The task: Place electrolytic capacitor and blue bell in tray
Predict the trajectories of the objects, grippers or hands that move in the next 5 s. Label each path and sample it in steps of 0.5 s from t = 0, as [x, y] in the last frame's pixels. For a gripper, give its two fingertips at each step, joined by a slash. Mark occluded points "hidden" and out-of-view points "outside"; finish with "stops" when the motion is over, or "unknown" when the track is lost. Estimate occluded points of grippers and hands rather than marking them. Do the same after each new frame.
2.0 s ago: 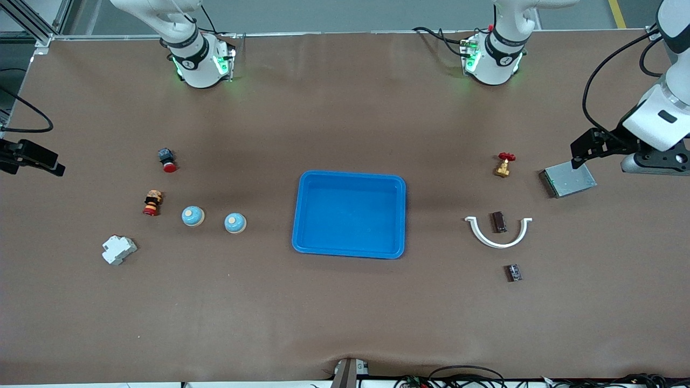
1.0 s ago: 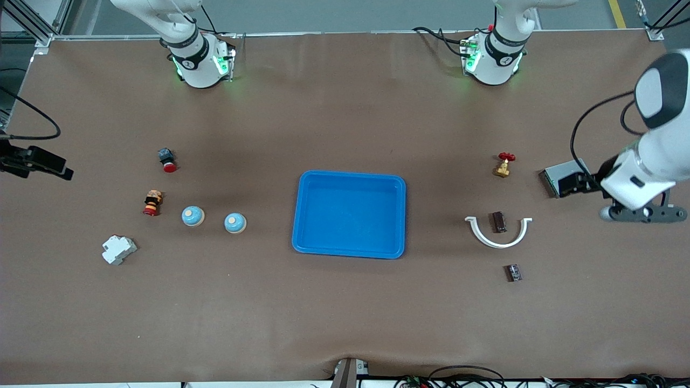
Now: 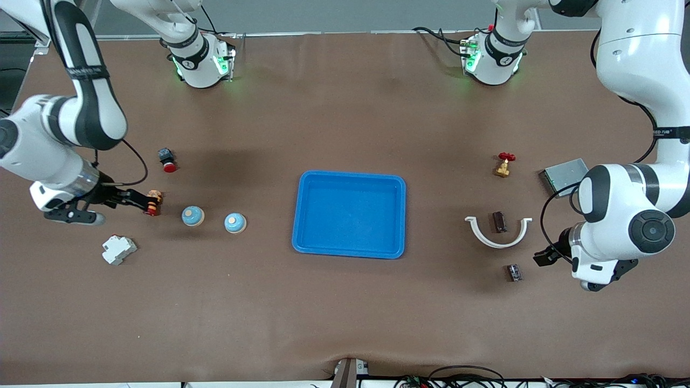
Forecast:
light blue bell: [193, 217] [193, 217] [193, 217] [193, 216] [191, 215] [197, 213] [229, 206] [260, 200] [289, 195] [307, 208] [315, 214]
light blue bell: [235, 223] [235, 223] [235, 223] [235, 223] [235, 223] [237, 223] [243, 225] [249, 227] stops
robot's left gripper: [538, 256]/[565, 238] [526, 261]/[554, 246] [500, 268]/[529, 258] [491, 268]/[522, 263] [499, 268]/[529, 263] [496, 264]/[525, 259] [504, 267]/[532, 261] [504, 270]/[531, 263] [502, 277]/[528, 268] stops
robot's right gripper: [116, 206]/[146, 208] [151, 218]/[178, 222] [162, 220]/[188, 223] [169, 217]/[195, 221] [171, 214]/[197, 217] [174, 214]/[198, 217] [207, 212]/[224, 216] [254, 198]/[272, 205] [280, 188]/[297, 197] [302, 204]/[318, 213] [306, 211]/[322, 220]

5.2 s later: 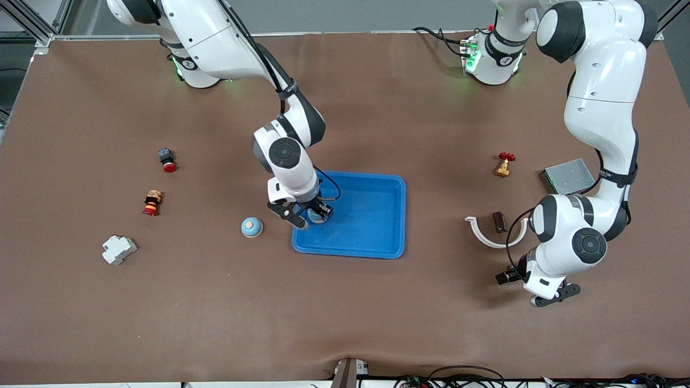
light blue bell: [317, 213] [327, 205] [331, 201] stops
black capacitor with grey stripe: [514, 273] [511, 274] [512, 272] [512, 259] [494, 236] [417, 205] [380, 201] [368, 209] stops
robot's left gripper: [501, 280]/[525, 271] [507, 279]/[516, 275] [508, 280]/[517, 276] [515, 267]/[525, 264] [497, 239]/[508, 235] [414, 204]/[425, 198] [384, 201]/[394, 195] [370, 207]/[379, 200] [373, 210]/[382, 204] stops
robot's right gripper: [309, 208]/[325, 217] [319, 199]/[334, 209] [323, 196]/[338, 205] [321, 192]/[343, 206] [298, 193]/[323, 206] [262, 190]/[287, 200] [236, 182]/[261, 190] [229, 184]/[253, 191] [232, 204]/[257, 213] [238, 215]/[262, 224] [239, 218]/[263, 227]

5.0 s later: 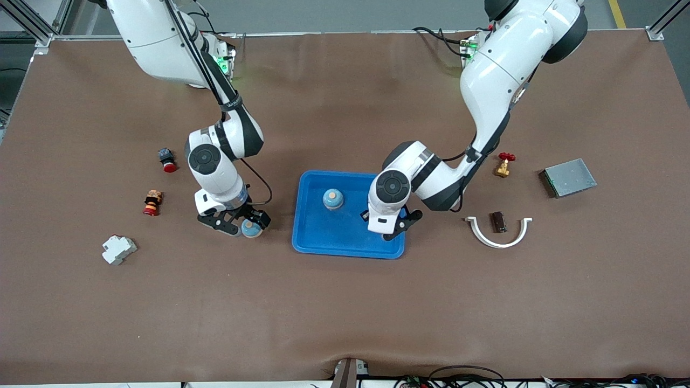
light blue bell: [251, 227] [251, 228] [253, 228] [274, 224] [295, 220] [314, 220] [324, 226] stops
robot's left gripper: [375, 211]/[383, 205] [375, 211]/[383, 205] [366, 214]/[388, 199] [391, 206]/[419, 195] [449, 219]/[481, 214] [484, 233]/[517, 233] [497, 230]/[529, 231] [497, 225]/[527, 225] [490, 223]/[519, 222] [488, 222]/[516, 221] [486, 220]/[513, 218]
robot's right gripper: [238, 218]/[263, 227] [239, 222]/[262, 230] [243, 225]/[259, 231] [255, 219]/[271, 227] [288, 211]/[304, 221] [308, 213]/[323, 224] [318, 219]/[332, 230] [322, 220]/[336, 232] [321, 218]/[339, 232] [309, 217]/[332, 234] [255, 226]/[283, 241]

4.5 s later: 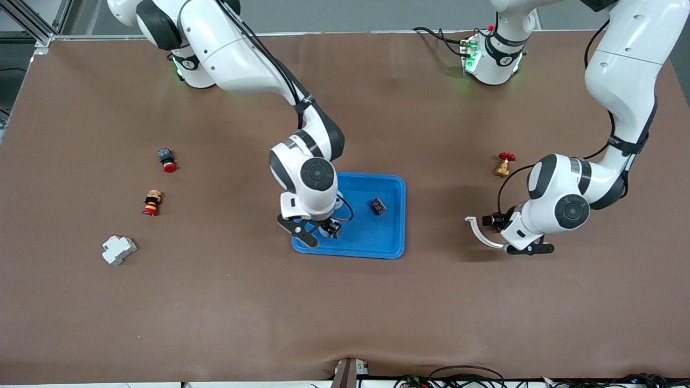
dark brown capacitor: [499, 222] [498, 222] [498, 221] [496, 221] [482, 225] [442, 231] [399, 236] [380, 237] stops
robot's left gripper: [488, 222]/[516, 221] [486, 219]/[513, 218] [492, 219]/[502, 219] [492, 221]/[501, 220] [489, 226]/[499, 224] [436, 232]/[446, 228] [390, 240]/[399, 235] [381, 239]/[388, 234] [378, 237]/[386, 232] [372, 234]/[380, 229] [372, 235]/[380, 229]
robot's right gripper: [306, 217]/[330, 234] [247, 227]/[276, 242] [175, 238]/[207, 246] [125, 212]/[158, 216] [64, 171]/[98, 174] [32, 123]/[68, 125] [23, 108]/[63, 111] [18, 111]/[60, 116] [13, 126]/[58, 130] [8, 138]/[53, 143] [9, 138]/[54, 142]

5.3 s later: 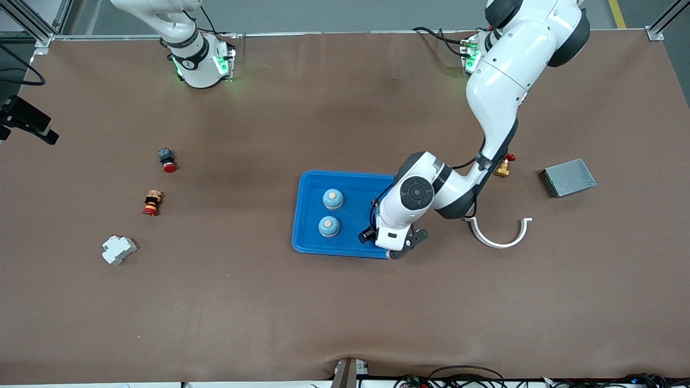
robot's left gripper: [365, 238]/[384, 226] [382, 244]/[407, 229] [451, 246]/[483, 237] [530, 232]/[563, 235] [578, 215]/[615, 221] [594, 202]/[635, 210] [583, 192]/[627, 197] [560, 188]/[605, 188] [569, 177]/[613, 176] [573, 163]/[614, 161] [589, 163]/[631, 161]
robot's right gripper: [10, 136]/[55, 141] [14, 139]/[59, 143] [19, 144]/[63, 148] [16, 146]/[60, 149] [17, 145]/[61, 149] [23, 141]/[67, 144] [30, 135]/[77, 136] [37, 133]/[84, 134] stops

